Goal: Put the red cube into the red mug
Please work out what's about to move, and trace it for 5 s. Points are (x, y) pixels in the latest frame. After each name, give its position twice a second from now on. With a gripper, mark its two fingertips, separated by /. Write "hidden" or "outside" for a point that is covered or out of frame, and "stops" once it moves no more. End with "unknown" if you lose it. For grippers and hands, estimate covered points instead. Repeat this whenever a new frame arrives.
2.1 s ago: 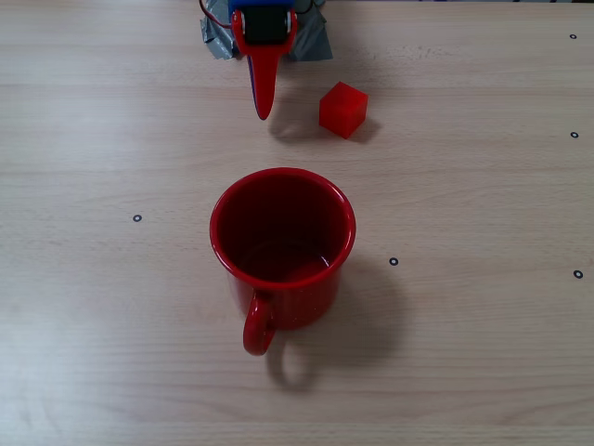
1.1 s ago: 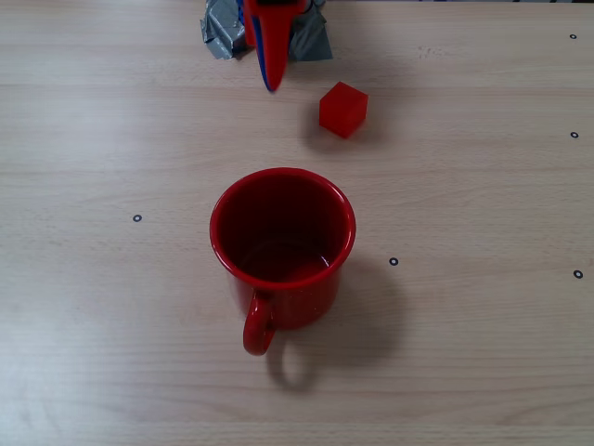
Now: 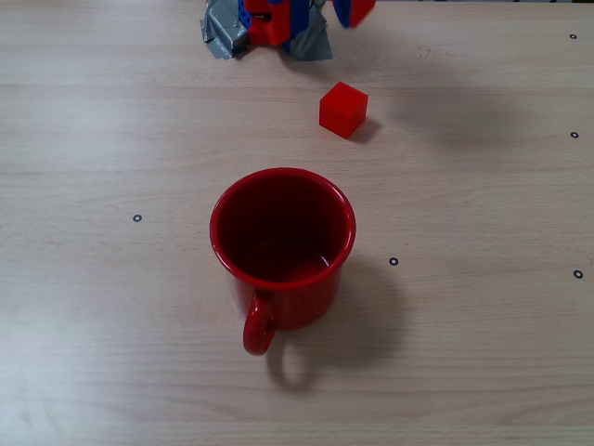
red cube: (343, 110) (343, 110) (344, 110) (345, 111) (346, 112) (346, 112) (343, 106) (349, 64) (323, 53) (298, 43) (267, 176)
red and blue gripper: (354, 27)/(346, 26) (377, 57)/(340, 44) (397, 85)/(334, 62) (392, 98)/(333, 75) (386, 111)/(331, 89) (364, 118)/(330, 99) (360, 115)/(328, 93) (367, 75)/(336, 53) (338, 63)/(312, 40) (310, 52)/(288, 27) (274, 190)/(265, 155)

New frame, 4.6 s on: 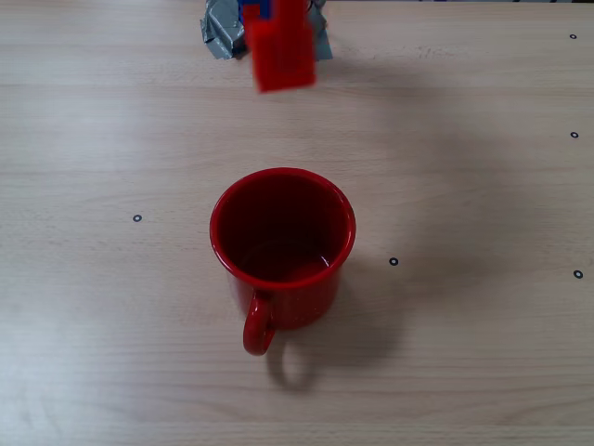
red cube: (282, 54) (266, 199) (292, 226) (291, 235) (269, 255) stops
red and blue gripper: (290, 63)/(273, 36) (274, 213)/(265, 176) (304, 242)/(287, 203) (310, 260)/(289, 204) (310, 278)/(282, 204) (300, 240)/(282, 192) (280, 160)/(278, 155) outside outside outside (262, 126)/(261, 128)

